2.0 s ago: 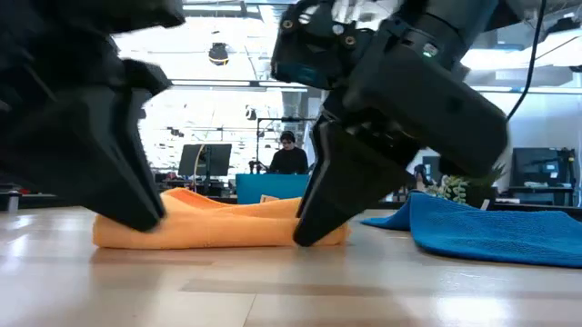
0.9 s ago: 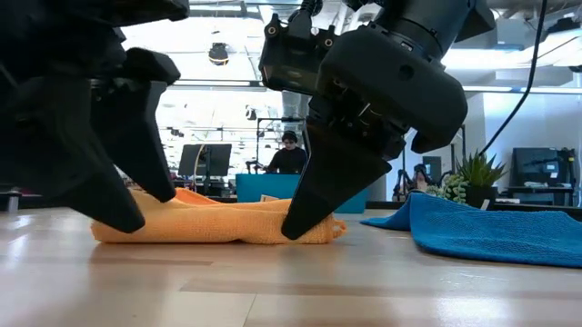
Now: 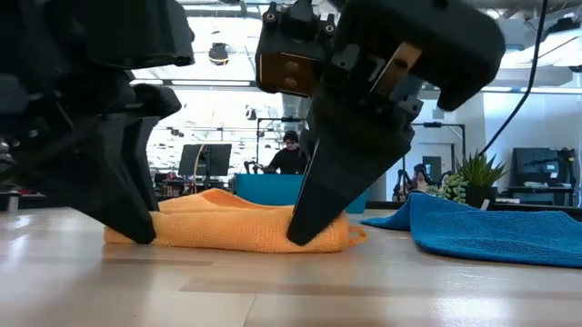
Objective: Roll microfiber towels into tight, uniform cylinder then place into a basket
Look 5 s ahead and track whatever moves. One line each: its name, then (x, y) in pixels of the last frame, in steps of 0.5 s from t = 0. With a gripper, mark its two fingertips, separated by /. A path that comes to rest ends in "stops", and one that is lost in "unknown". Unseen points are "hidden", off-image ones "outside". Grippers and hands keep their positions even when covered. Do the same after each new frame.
orange microfiber towel: (227, 223) (195, 216) (197, 218) (198, 220) (199, 222) (210, 225) stops
left gripper: (147, 243)/(157, 221) (59, 171)/(91, 159) (50, 161)/(92, 154) (40, 152)/(92, 150) (72, 172)/(117, 166) (130, 217)/(151, 198) (133, 235)/(145, 211) (129, 237)/(141, 213) stops
right gripper: (296, 243)/(300, 223) (335, 241)/(315, 216) (323, 239)/(337, 221) (312, 237)/(359, 225) (306, 236)/(368, 227) (302, 235)/(366, 226) (300, 231)/(364, 225) (298, 196)/(358, 203) (315, 134)/(362, 147) (281, 144)/(339, 139) (276, 204)/(307, 187)

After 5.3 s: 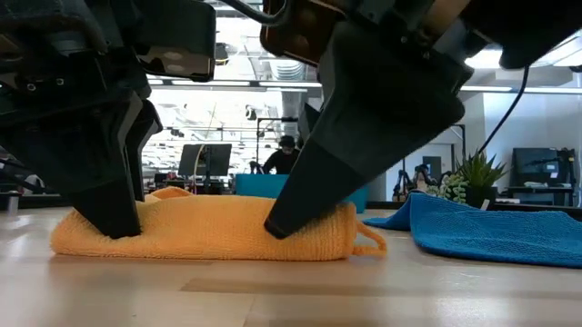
orange microfiber towel: (207, 226) (205, 224) (207, 222) (209, 220) (212, 222) (215, 223) (218, 222) stops
left gripper: (129, 237)/(141, 213) (129, 237)/(141, 213) (138, 224)/(150, 203) (118, 158)/(143, 146) (141, 211)/(163, 193) (155, 239)/(173, 218) (158, 240)/(175, 220) stops
right gripper: (274, 235)/(289, 213) (260, 223)/(277, 210) (260, 228)/(276, 214) (260, 230)/(276, 215) (260, 230)/(276, 215) (288, 197)/(301, 180) (326, 153)/(335, 132) (357, 119)/(361, 95) (343, 153)/(338, 126) (329, 187)/(315, 157) (320, 217)/(302, 186)

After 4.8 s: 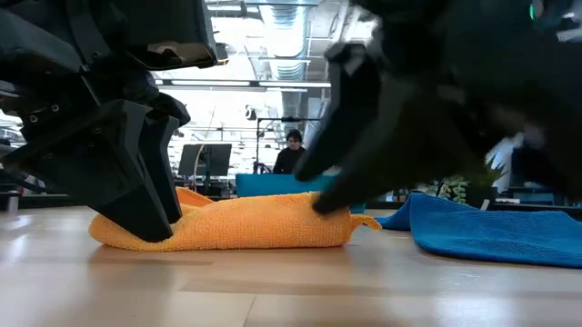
orange microfiber towel: (220, 222) (219, 223) (216, 222) (212, 218) (208, 215) (210, 216) (215, 216) (195, 213) (186, 217) stops
left gripper: (161, 241)/(176, 221) (161, 241)/(176, 221) (144, 226)/(163, 206) (102, 188)/(131, 171) (90, 181)/(121, 163) (121, 210)/(146, 187) (149, 237)/(164, 211) (47, 208)/(91, 182) (86, 211)/(114, 182) (28, 208)/(75, 185) (33, 215)/(85, 191)
right gripper: (319, 210)/(300, 178) (323, 233)/(306, 202) (318, 243)/(308, 216) (302, 237)/(304, 216) (290, 232)/(300, 215) (290, 232)/(300, 215) (290, 232)/(300, 215) (380, 207)/(355, 195) (334, 232)/(396, 218) (330, 233)/(394, 217) (329, 233)/(392, 216)

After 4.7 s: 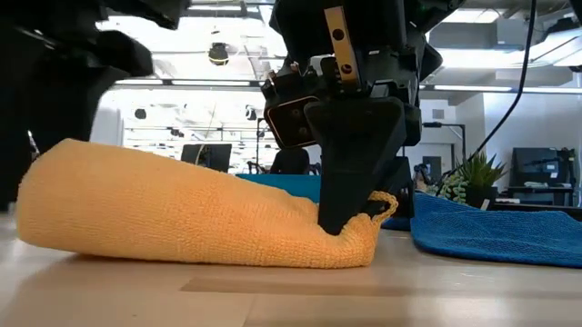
orange microfiber towel: (189, 213) (192, 220) (194, 227) (195, 232) (194, 231) (193, 228) (193, 227) (193, 227) (192, 227) (190, 228) (188, 225)
left gripper: (5, 207)/(59, 186) (52, 221)/(101, 195) (99, 234)/(144, 204) (130, 250)/(166, 214) (133, 263)/(162, 221) (136, 263)/(162, 220) (140, 261)/(162, 218) (140, 261)/(162, 218) (140, 261)/(162, 218) (141, 261)/(162, 218) (136, 251)/(156, 210)
right gripper: (329, 233)/(393, 216) (329, 233)/(392, 216) (329, 233)/(391, 216) (324, 232)/(388, 217) (319, 217)/(381, 209) (347, 178)/(371, 160) (388, 112)/(370, 70) (369, 97)/(351, 60) (330, 184)/(286, 151) (311, 225)/(286, 185) (291, 254)/(288, 214)

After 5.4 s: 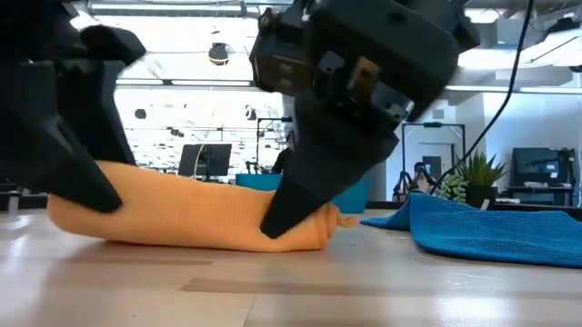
orange microfiber towel: (191, 212) (191, 210) (196, 213) (207, 217) (207, 216) (213, 212) (216, 210) (215, 212) (212, 215) stops
left gripper: (113, 211)/(135, 178) (105, 143)/(131, 124) (118, 213)/(143, 189) (152, 242)/(167, 217) (154, 243)/(167, 218) (154, 243)/(167, 218) (155, 243)/(167, 218) (157, 242)/(169, 217) (160, 241)/(171, 216) (144, 206)/(157, 186) (136, 173)/(150, 163)
right gripper: (269, 236)/(296, 216) (263, 226)/(350, 207) (263, 223)/(344, 208) (259, 223)/(342, 208) (249, 217)/(334, 210) (279, 186)/(344, 180) (275, 130)/(335, 129) (257, 132)/(310, 135) (254, 183)/(284, 179) (251, 215)/(268, 206) (249, 216)/(267, 207)

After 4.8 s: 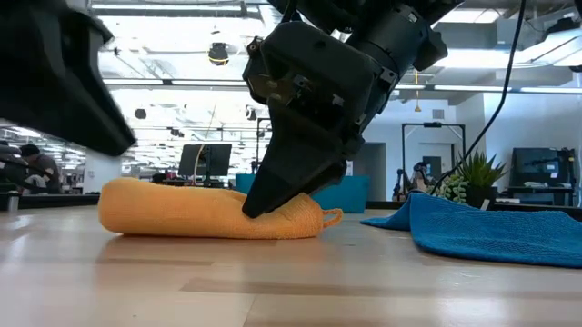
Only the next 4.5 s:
orange microfiber towel: (209, 212) (209, 214) (209, 217) (209, 216) (209, 216) (209, 215) (208, 213) (214, 216) (224, 213) (224, 213)
left gripper: (118, 154)/(133, 143) (164, 200)/(176, 193) (164, 210)/(175, 203) (171, 210)/(181, 201) (179, 211)/(188, 199) (186, 212)/(195, 197) (178, 193)/(186, 183) (181, 227)/(189, 209) (189, 227)/(195, 210) (189, 227)/(195, 210)
right gripper: (249, 216)/(267, 207) (249, 216)/(267, 207) (249, 216)/(267, 207) (249, 216)/(267, 207) (248, 216)/(266, 207) (247, 215)/(266, 206) (247, 215)/(266, 206) (259, 206)/(276, 197) (298, 157)/(309, 150) (265, 100)/(276, 91)

